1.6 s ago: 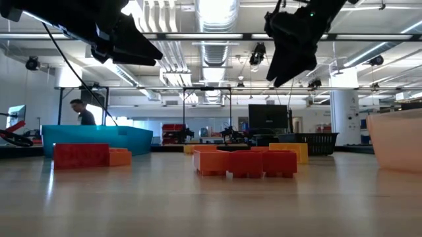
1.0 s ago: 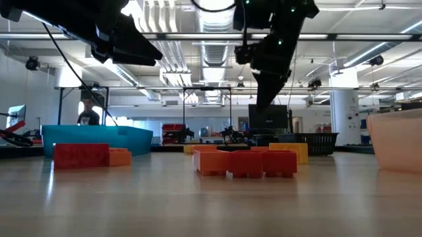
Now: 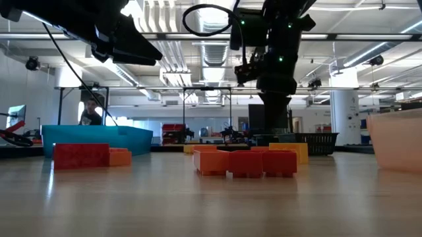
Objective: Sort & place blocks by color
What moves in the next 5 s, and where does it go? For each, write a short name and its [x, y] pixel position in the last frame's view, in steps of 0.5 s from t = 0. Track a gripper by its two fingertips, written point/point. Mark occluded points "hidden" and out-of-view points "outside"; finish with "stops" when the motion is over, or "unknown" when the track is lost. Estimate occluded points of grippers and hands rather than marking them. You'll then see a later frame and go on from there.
orange block: [266, 153] [261, 145] [256, 138] [242, 121] [202, 73] [199, 59] [198, 55] [198, 56] [197, 60] [198, 69] [205, 81]
robot's left gripper: [155, 60]/[161, 55] [155, 60]/[161, 55] [155, 60]/[161, 55] [157, 57]/[163, 51] [169, 44]/[175, 35] [190, 31]/[198, 22] [200, 38]/[206, 32] [201, 38]/[205, 34] [199, 43]/[204, 39] [200, 45]/[205, 41] [201, 44]/[207, 38]
robot's right gripper: [266, 132]/[267, 129] [261, 150]/[263, 146] [262, 160]/[263, 158] [232, 120]/[234, 121] [192, 62]/[194, 66] [191, 46]/[191, 51] [191, 46]/[191, 51] [191, 46]/[191, 54] [192, 49]/[192, 60] [194, 58]/[194, 67] [196, 68]/[196, 72]

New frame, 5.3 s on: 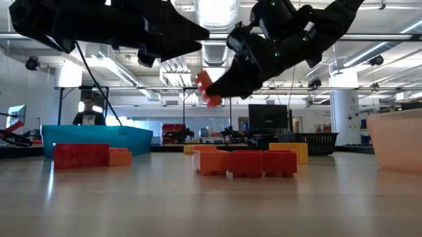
orange block: [208, 89] [225, 106] [243, 113] [264, 106] [285, 108] [300, 126] hidden hidden hidden hidden hidden
long red block: [81, 156] [81, 156] [81, 156] [81, 156] [81, 156] [81, 156] [81, 156] [81, 156] [81, 156] [81, 144] [82, 115]
robot's left gripper: [201, 45]/[207, 35] [181, 54]/[186, 42] [174, 51]/[180, 39] [174, 51]/[180, 39] [172, 48]/[179, 44] [170, 48]/[178, 45] [167, 64]/[173, 58] [115, 98]/[118, 85] [67, 125]/[68, 118] [81, 140]/[84, 142] [75, 161]/[76, 168]
robot's right gripper: [207, 95]/[207, 98] [228, 123]/[229, 123] [241, 116]/[241, 115] [268, 109]/[266, 108] [285, 109]/[287, 107] [296, 128]/[303, 126] [283, 111]/[292, 110] [256, 79]/[265, 80] [248, 80]/[257, 81] [247, 80]/[256, 80] [246, 78]/[254, 79]

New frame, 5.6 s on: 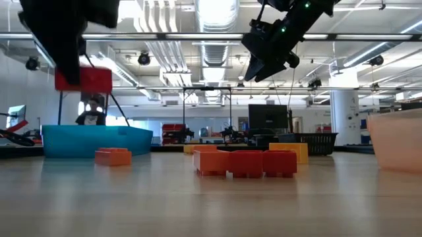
long red block: [83, 80] [108, 65] [122, 97] [119, 127] hidden hidden hidden hidden hidden hidden hidden
robot's left gripper: [78, 85]/[77, 82] [108, 62]/[110, 60] [115, 98]/[117, 100] [109, 130]/[111, 133] [107, 124]/[110, 130] [135, 90]/[141, 92] [159, 65]/[164, 59] stops
robot's right gripper: [246, 79]/[254, 80] [251, 88]/[259, 88] [250, 88]/[259, 88] [250, 87]/[259, 88] [248, 85]/[257, 86] [245, 83]/[254, 85] [232, 80]/[237, 82] [205, 113]/[207, 112] [210, 140]/[211, 138] [211, 144]/[213, 141] [207, 144]/[208, 140]

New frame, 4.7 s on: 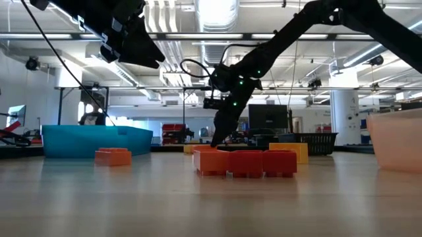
orange block: [204, 150] [195, 149] stops
robot's left gripper: [158, 64]/[163, 58] [158, 64]/[163, 58] [158, 64]/[163, 58] [158, 64]/[164, 58] [170, 61]/[175, 51] [170, 60]/[176, 50] [170, 61]/[175, 51] [175, 57]/[181, 48] [178, 80]/[186, 76] [175, 115]/[182, 115] [184, 133]/[187, 136]
robot's right gripper: [213, 145]/[214, 142] [207, 153]/[207, 149] [206, 152]/[206, 151] [209, 144]/[209, 144] [193, 134]/[193, 134] [177, 127]/[177, 127] [187, 121]/[187, 121] [210, 82]/[210, 82] [231, 57]/[231, 57] [237, 55]/[237, 55] [238, 56]/[238, 56]

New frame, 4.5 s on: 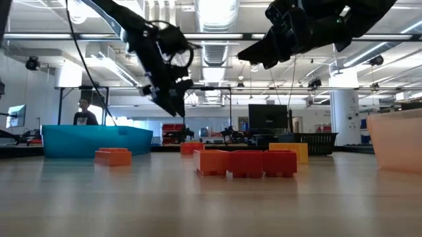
orange block: [192, 149] [192, 149] [192, 149] [192, 149] [192, 149] [204, 125] [214, 92] [217, 53] [220, 14] [222, 11] [232, 7]
robot's left gripper: [175, 115]/[182, 115] [184, 133]/[187, 136] [190, 133]/[192, 137] [188, 135]/[191, 139] [186, 148]/[190, 152] [191, 146]/[192, 148] [214, 72]/[215, 72] [220, 31]/[221, 30] [214, 23]/[216, 21] [216, 20]/[218, 18] [225, 18]/[228, 16]
robot's right gripper: [237, 55]/[237, 55] [238, 56]/[238, 56] [238, 57]/[238, 57] [238, 58]/[238, 58] [239, 59]/[239, 59] [239, 61]/[239, 61] [243, 64]/[243, 64] [246, 24]/[246, 24] outside/[248, 1] outside/[239, 2] outside

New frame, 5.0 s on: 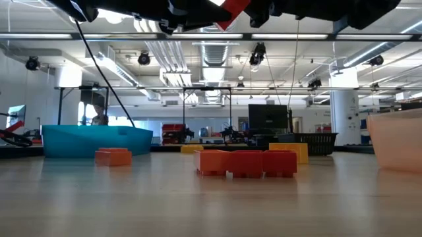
orange block: [232, 7] [231, 8] [230, 12] [243, 50] [288, 108] hidden hidden hidden hidden hidden hidden
robot's left gripper: [225, 18]/[228, 16] [225, 16]/[228, 14] [225, 17]/[228, 14] [210, 44]/[218, 43] [188, 60]/[196, 60] [188, 59]/[197, 60] [185, 52]/[193, 53] [160, 25]/[168, 25] [141, 23]/[147, 23] [137, 25]/[143, 25] [138, 26]/[144, 26]
robot's right gripper: outside outside outside [222, 35]/[222, 38] [284, 109]/[288, 108] [286, 115]/[296, 114] [269, 104]/[277, 105] [222, 98]/[226, 99] [199, 123]/[203, 122] [194, 140]/[198, 139] [195, 149]/[198, 148]

